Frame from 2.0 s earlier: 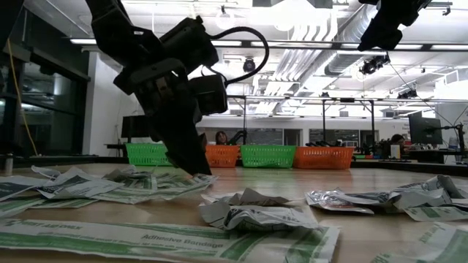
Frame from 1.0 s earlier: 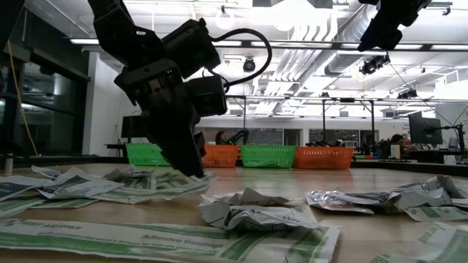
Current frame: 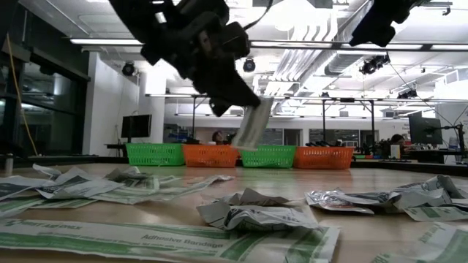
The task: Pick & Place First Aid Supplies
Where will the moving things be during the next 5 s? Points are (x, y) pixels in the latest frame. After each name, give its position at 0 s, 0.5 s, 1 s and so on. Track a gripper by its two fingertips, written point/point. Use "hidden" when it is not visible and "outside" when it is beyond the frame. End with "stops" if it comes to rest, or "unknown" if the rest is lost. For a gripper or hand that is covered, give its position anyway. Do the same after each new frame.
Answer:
white and green bandage packet: (252, 124) (271, 89) (290, 53) (301, 31) (302, 32) (307, 46) (311, 75) (315, 107) (318, 127) (320, 133) (321, 136)
robot's left gripper: (259, 104)/(259, 104) (294, 48)/(294, 48) (294, 16)/(294, 16) (295, 15)/(295, 15) (295, 17)/(295, 17) (287, 13)/(291, 10) (247, 26)/(249, 24) (227, 46)/(227, 46) (218, 67)/(217, 65) stops
robot's right gripper: (352, 37)/(350, 45) (329, 40)/(328, 47) (311, 30)/(311, 37) (296, 47)/(297, 52) (298, 47)/(298, 48) (305, 59)/(305, 59) (315, 86)/(315, 86) (325, 115)/(325, 115) (330, 135)/(330, 135) (336, 135)/(336, 135) (336, 142)/(336, 142)

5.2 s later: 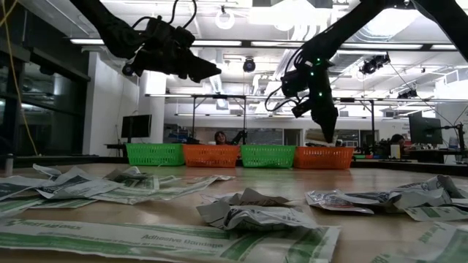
white and green bandage packet: (214, 179) (214, 179) (214, 179) (214, 179) (214, 179) (214, 179) (215, 179) (217, 179) (229, 153) (243, 121) (264, 78)
robot's left gripper: (220, 70)/(216, 65) (219, 73)/(214, 68) (216, 82)/(210, 76) (222, 100)/(211, 97) (221, 122)/(208, 123) (223, 156)/(213, 160) (225, 166)/(215, 171) (214, 198)/(206, 201) (206, 203)/(205, 203) (221, 154)/(221, 154) (263, 58)/(263, 58)
robot's right gripper: (333, 142)/(333, 142) (331, 140)/(332, 139) (323, 110)/(325, 110) (311, 85)/(313, 87) (309, 53)/(310, 55) (333, 27)/(333, 31) (357, 42)/(357, 49) (357, 40)/(357, 47) (357, 40)/(357, 47) (355, 39)/(355, 47) (318, 22)/(321, 30)

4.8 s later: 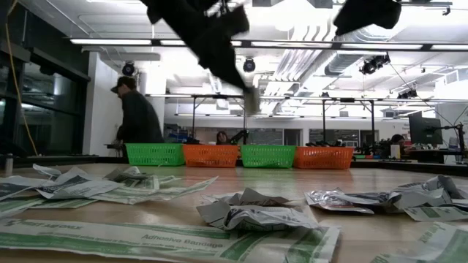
white and green bandage packet: (252, 102) (283, 42) (290, 26) (290, 28) (295, 37) (301, 46) (310, 58) (314, 89) (315, 123) (316, 140) (314, 144)
robot's left gripper: (250, 92)/(250, 92) (274, 35)/(274, 35) (279, 19)/(279, 19) (278, 20)/(278, 20) (278, 21)/(278, 21) (276, 23)/(280, 19) (248, 41)/(252, 38) (234, 51)/(235, 49) (217, 66)/(215, 65) (204, 72)/(202, 71) (198, 73)/(196, 73)
robot's right gripper: (334, 28)/(335, 36) (306, 21)/(309, 29) (293, 31)/(299, 43) (289, 35)/(291, 39) (289, 38)/(289, 38) (291, 45)/(291, 45) (317, 67)/(317, 67) (324, 95)/(324, 95) (325, 133)/(325, 133) (328, 146)/(328, 146) (327, 149)/(327, 149)

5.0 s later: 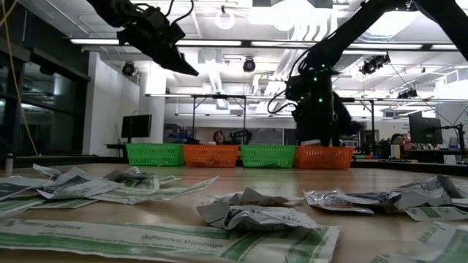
robot's left gripper: (198, 73)/(196, 73) (198, 73)/(196, 73) (195, 77)/(193, 75) (206, 73)/(202, 71) (223, 65)/(220, 60) (240, 34)/(240, 25) (236, 13)/(238, 1) (235, 11)/outside (233, 14)/(235, 2) (232, 16)/(233, 4) (237, 11)/outside
robot's right gripper: (327, 149)/(327, 149) (325, 132)/(328, 131) (316, 96)/(319, 98) (340, 78)/(340, 83) (363, 48)/(357, 56) outside/(458, 80) outside outside outside outside outside

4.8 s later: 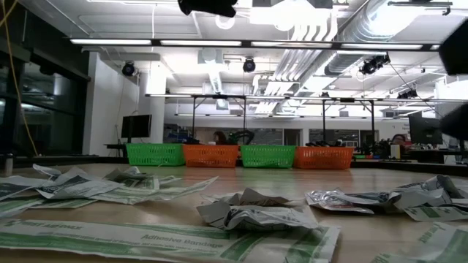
small gray sachet: hidden (363, 66) hidden hidden hidden hidden hidden hidden hidden (207, 78) (177, 112)
robot's left gripper: (235, 13)/(236, 1) (239, 7)/outside outside (281, 4)/outside outside outside outside (280, 7)/(280, 7) (238, 48)/(238, 48) (208, 74)/(208, 74) (173, 110)/(173, 110)
robot's right gripper: outside (372, 66)/(372, 66) outside outside (296, 1)/(296, 1) (294, 0)/(294, 0) outside outside (306, 7)/(315, 18) (302, 27)/(312, 33) (294, 45)/(306, 48)

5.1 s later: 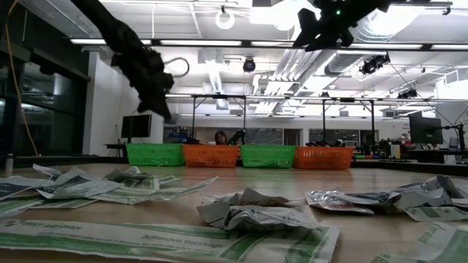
small gray sachet: (171, 119) (165, 141) hidden hidden hidden hidden hidden hidden hidden hidden hidden
crumpled white wipe packet: (47, 171) (47, 171) (47, 171) (47, 171) (47, 171) (47, 171) (47, 171) (47, 171) (47, 171) (52, 169) (65, 164)
robot's left gripper: (170, 118)/(170, 118) (162, 141)/(162, 141) (162, 140)/(165, 137) (159, 106)/(160, 103) (140, 88)/(136, 85) (89, 119)/(76, 114) (50, 138)/(45, 130) outside outside outside outside/(0, 213)
robot's right gripper: (292, 48)/(304, 51) (293, 51)/(305, 55) (294, 54)/(305, 58) (295, 61)/(305, 67) (302, 48)/(307, 54) (309, 36)/(313, 43) (308, 32)/(311, 40) (306, 28)/(308, 37) (305, 26)/(306, 36) (306, 27)/(307, 37) (306, 28)/(308, 39)

